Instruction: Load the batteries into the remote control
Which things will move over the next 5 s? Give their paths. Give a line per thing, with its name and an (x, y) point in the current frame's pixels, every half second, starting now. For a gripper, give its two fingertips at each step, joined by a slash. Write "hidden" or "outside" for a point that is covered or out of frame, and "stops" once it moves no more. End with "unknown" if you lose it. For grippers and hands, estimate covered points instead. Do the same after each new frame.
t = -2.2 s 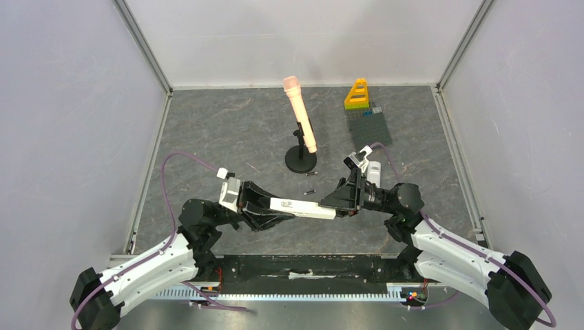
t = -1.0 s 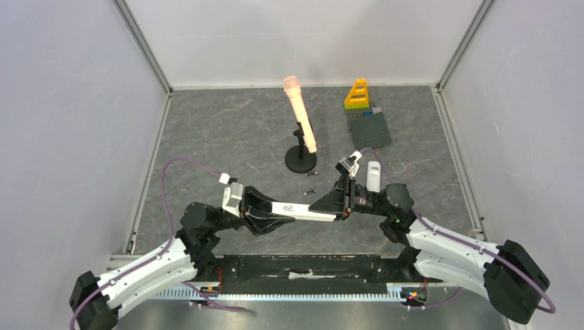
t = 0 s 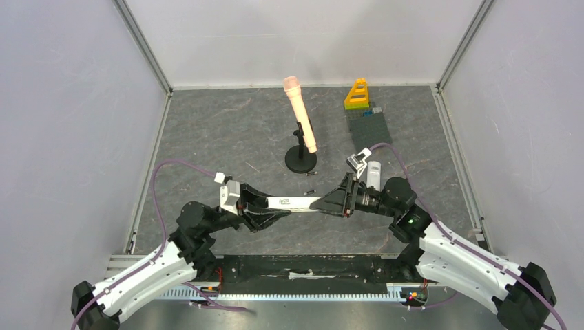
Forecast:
white remote control: (297, 204) (297, 212) (298, 212) (300, 214) (299, 211) (298, 207) (294, 204) (291, 205) (305, 229) (303, 240) (303, 238)
white battery cover: (297, 203) (297, 211) (298, 211) (300, 213) (299, 210) (298, 204) (303, 187) (313, 176) stops
small dark battery: (309, 192) (309, 192) (309, 192) (309, 192) (309, 192) (309, 192) hidden (321, 198) stops
robot's left gripper: (289, 200)/(290, 208) (288, 208)/(289, 216) (289, 208)/(290, 216) (291, 209)/(292, 217) (291, 208)/(292, 216) (292, 205)/(294, 212) (283, 200)/(286, 206) (283, 203)/(287, 209) (297, 223)/(297, 231) (297, 232)/(294, 241) (300, 230)/(296, 239)
robot's right gripper: (311, 206)/(312, 208) (316, 213)/(318, 215) (318, 212)/(320, 213) (319, 210)/(324, 210) (322, 209)/(323, 209) (322, 202)/(324, 202) (329, 195)/(329, 195) (329, 204)/(340, 206) (319, 223)/(325, 210) (325, 245)/(317, 230) (319, 259)/(311, 252)

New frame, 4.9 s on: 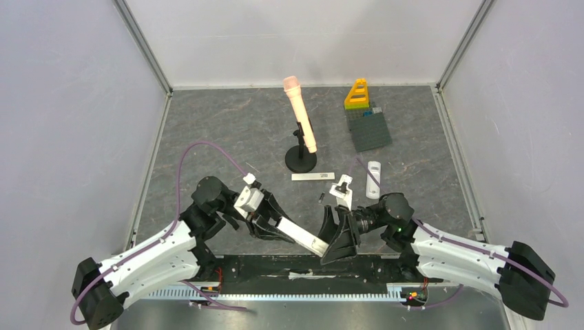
white remote control: (303, 238) (303, 240) (295, 222) (295, 206) (289, 200) (273, 197) (266, 197) (265, 196) (266, 198) (268, 199) (281, 204)
small dark battery: (321, 198) (321, 198) (321, 198) (321, 198) (321, 198) (321, 198) hidden hidden hidden hidden (306, 217)
robot's left gripper: (300, 230)/(296, 239) (301, 219)/(293, 242) (291, 202)/(293, 218) (288, 189)/(291, 190) (289, 187)/(290, 187) (263, 185)/(267, 185) (259, 185)/(263, 185) (258, 185)/(262, 185) (258, 186)/(262, 185) (260, 187)/(265, 187) (281, 192)/(284, 195)
robot's right gripper: (320, 260)/(311, 251) (314, 254)/(311, 252) (301, 234)/(300, 231) (300, 219)/(301, 216) (296, 217)/(299, 212) (315, 204)/(327, 204) (319, 196)/(330, 196) (319, 195)/(326, 196) (323, 193)/(323, 193) (315, 203)/(315, 202) (305, 219)/(305, 218)

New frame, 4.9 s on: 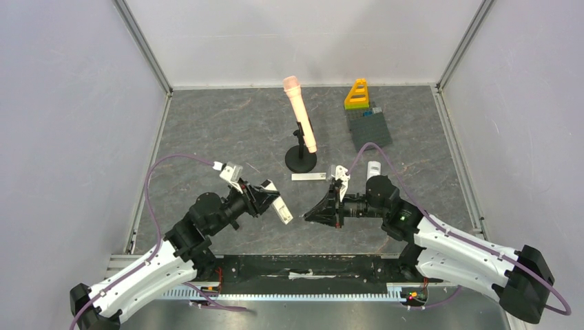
white remote control: (277, 202) (295, 212) (295, 203) (293, 203) (291, 203) (290, 204) (290, 204) (289, 205) (287, 204) (284, 202) (283, 199)
small dark battery: (305, 216) (311, 222) (312, 214) hidden hidden hidden hidden hidden (297, 211) (295, 206) (293, 201)
robot's left gripper: (275, 190)/(278, 191) (295, 199)/(297, 202) (289, 190)/(292, 190) (285, 190)/(287, 188) (284, 191)/(286, 189) (283, 191)/(285, 189) (283, 194)/(285, 192) (283, 194)/(284, 192) (281, 196)/(281, 193) (277, 192)/(276, 188) (277, 191)/(275, 187)
robot's right gripper: (305, 216)/(305, 216) (309, 219)/(309, 218) (309, 209)/(309, 208) (304, 210)/(304, 210) (301, 209)/(301, 208) (300, 210)/(301, 209) (298, 212)/(301, 209) (297, 211)/(305, 204) (298, 203)/(317, 196) (300, 205)/(314, 204) (297, 202)/(309, 203)

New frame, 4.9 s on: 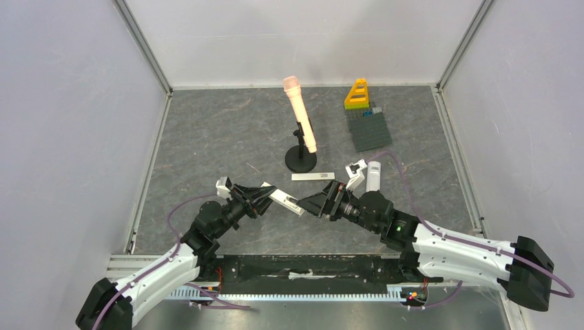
robot's right gripper: (298, 202)/(310, 203) (298, 201)/(309, 203) (298, 202)/(309, 205) (296, 203)/(306, 206) (297, 203)/(305, 208) (295, 206)/(300, 211) (299, 208)/(302, 215) (300, 212)/(303, 221) stops

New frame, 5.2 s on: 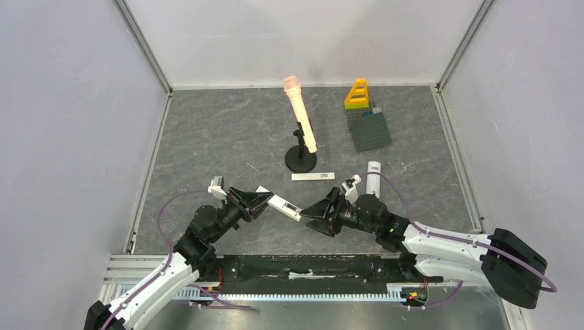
white remote control: (279, 204) (278, 203) (278, 202) (276, 201) (275, 199) (276, 201) (278, 207) (284, 218) (286, 221) (282, 216) (277, 211)
small dark battery: (289, 207) (289, 206) (288, 205) (288, 204) (287, 204) (287, 206) (289, 213) (292, 226) (293, 228) (291, 223) (285, 218)
robot's left gripper: (272, 195)/(272, 193) (271, 195)/(270, 192) (271, 195)/(270, 192) (270, 193)/(270, 191) (267, 190)/(268, 189) (267, 192)/(268, 192) (270, 196)/(271, 196) (279, 208)/(281, 209) (281, 209)/(282, 211) (281, 208)/(282, 210) (265, 203)/(268, 202)
robot's right gripper: (301, 213)/(307, 223) (301, 210)/(307, 220) (299, 208)/(304, 218) (298, 208)/(303, 217) (295, 207)/(304, 213) (300, 207)/(313, 214) (298, 208)/(313, 208) (294, 226)/(302, 214) (295, 234)/(300, 223) (295, 233)/(299, 224) (314, 212)/(323, 209)

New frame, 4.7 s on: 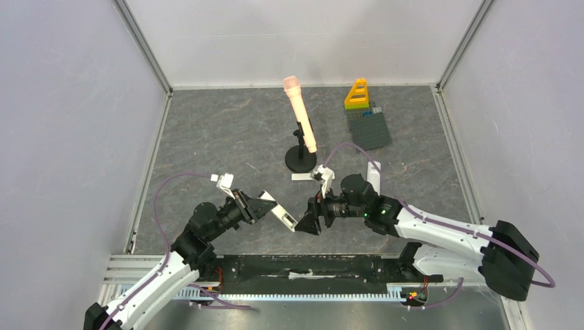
white remote control: (279, 211) (274, 211) (272, 211) (272, 211) (272, 211) (272, 210) (272, 210) (271, 209) (276, 209) (293, 201) (298, 195)
small dark battery: (288, 219) (283, 218) (280, 218) (280, 218) (280, 217) (280, 217) (280, 216) (280, 215) (285, 216) (302, 209) (308, 204)
small dark battery: hidden hidden hidden hidden hidden (317, 180) hidden hidden hidden (311, 191) (305, 194)
robot's left gripper: (273, 201)/(276, 202) (264, 203)/(267, 203) (265, 202)/(268, 202) (264, 202)/(267, 201) (264, 202)/(267, 201) (264, 201)/(267, 200) (264, 201)/(267, 200) (263, 200)/(266, 200) (270, 202)/(273, 202) (289, 192)/(291, 192) (292, 184)/(292, 184)
robot's right gripper: (295, 227)/(304, 214) (330, 206)/(335, 206) (331, 186)/(332, 186) (323, 170)/(330, 171) (316, 172)/(324, 171) (318, 175)/(323, 175) (318, 180)/(329, 177) (320, 182)/(325, 182) (329, 193)/(330, 193) (316, 190)/(317, 189) (304, 194)/(304, 193)

